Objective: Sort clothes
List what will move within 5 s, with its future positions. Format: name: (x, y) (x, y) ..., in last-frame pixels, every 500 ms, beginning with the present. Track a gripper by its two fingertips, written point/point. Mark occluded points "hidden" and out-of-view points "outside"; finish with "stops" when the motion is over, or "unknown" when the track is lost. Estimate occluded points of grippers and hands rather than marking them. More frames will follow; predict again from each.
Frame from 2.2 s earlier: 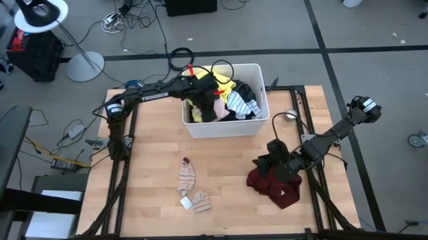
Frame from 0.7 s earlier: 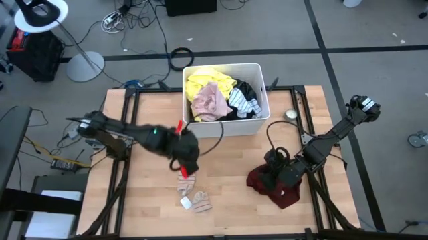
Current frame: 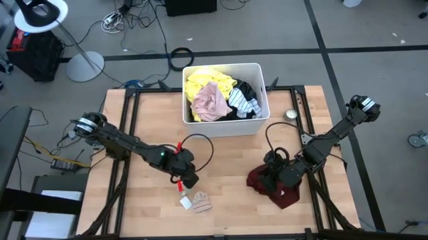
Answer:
pink striped sock with tag: (186, 181) (186, 182) (190, 174) (206, 148) (222, 124) (234, 107) (244, 99) (251, 105) stops
robot's left gripper: (188, 170)/(191, 174) (184, 170)/(186, 172) (193, 170)/(193, 170) (210, 151)/(210, 151) (227, 102)/(227, 102) (239, 77)/(239, 77) (233, 91)/(235, 94) (221, 97)/(222, 102) (200, 133)/(202, 139) (198, 179)/(199, 185) (200, 191)/(200, 197)
robot's right gripper: (256, 181)/(258, 175) (256, 181)/(258, 175) (256, 181)/(258, 175) (255, 180)/(258, 174) (252, 175)/(255, 169) (246, 162)/(250, 158) (245, 158)/(249, 154) (246, 163)/(250, 159) (249, 173)/(252, 168) (251, 179)/(254, 173) (252, 181)/(254, 175)

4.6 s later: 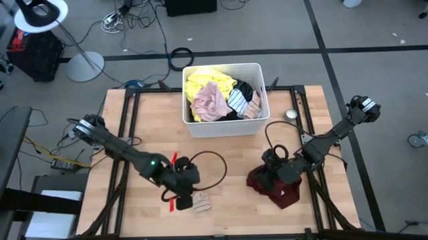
folded pink striped sock: (201, 202) (202, 202) (205, 194) (213, 173) (233, 117) (237, 109) (241, 101) stops
robot's left gripper: (197, 183)/(198, 189) (201, 193)/(201, 199) (200, 196)/(200, 199) (212, 170)/(212, 171) (228, 113)/(228, 113) (236, 85)/(236, 85) (235, 80)/(237, 86) (225, 91)/(227, 96) (219, 120)/(220, 126) (217, 147)/(217, 155) (214, 162)/(215, 169)
robot's right gripper: (252, 180)/(254, 174) (252, 181)/(255, 176) (253, 182)/(255, 176) (253, 182)/(255, 176) (252, 179)/(254, 174) (249, 170)/(253, 166) (250, 169)/(255, 166) (253, 176)/(257, 173) (260, 186)/(262, 182) (273, 181)/(275, 177) (275, 188)/(276, 184)

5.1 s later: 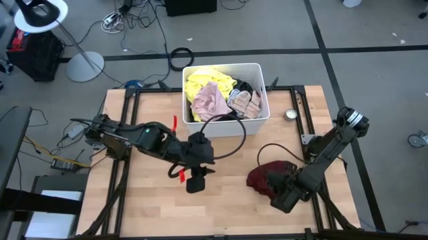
maroon garment: (275, 183) (275, 182) (272, 181) (263, 170) (246, 132) (236, 91) (234, 87) (233, 99) stops
robot's left gripper: (214, 163)/(214, 171) (216, 168)/(216, 176) (196, 160)/(196, 167) (173, 151)/(173, 157) (159, 139)/(160, 145) (153, 135)/(153, 141) (153, 135)/(153, 141) (153, 135)/(153, 141) (153, 135)/(154, 140) (155, 133)/(155, 138) (155, 130)/(155, 135)
robot's right gripper: (275, 188)/(276, 184) (271, 195)/(274, 184) (266, 187)/(269, 179) (259, 170)/(259, 169) (250, 120)/(250, 120) (242, 56)/(242, 56) (239, 69)/(239, 69) (227, 103)/(227, 103) (227, 105)/(229, 105) (227, 94)/(231, 92) (242, 97)/(245, 94)

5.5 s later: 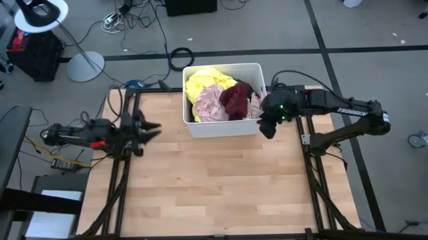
robot's left gripper: (161, 125)/(161, 130) (167, 140)/(166, 146) (170, 135)/(170, 141) (172, 138)/(171, 144) (168, 139)/(167, 145) (168, 132)/(168, 138) stops
robot's right gripper: (257, 122)/(259, 117) (241, 145)/(242, 139) (236, 149)/(237, 144) (237, 149)/(238, 145) (237, 151)/(238, 146) (239, 149)/(240, 144) (243, 157)/(244, 152) (249, 162)/(249, 156) (258, 155)/(257, 150) (263, 152)/(262, 147) (264, 144)/(264, 139)

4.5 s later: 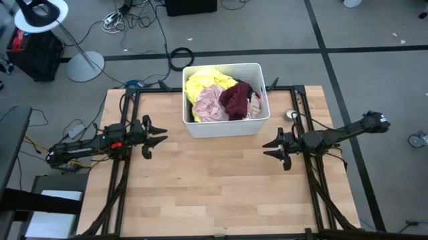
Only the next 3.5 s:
robot's right gripper: (263, 152)/(262, 147) (264, 144)/(264, 139) (266, 136)/(267, 130) (265, 124)/(268, 119) (267, 119)/(270, 114) stops

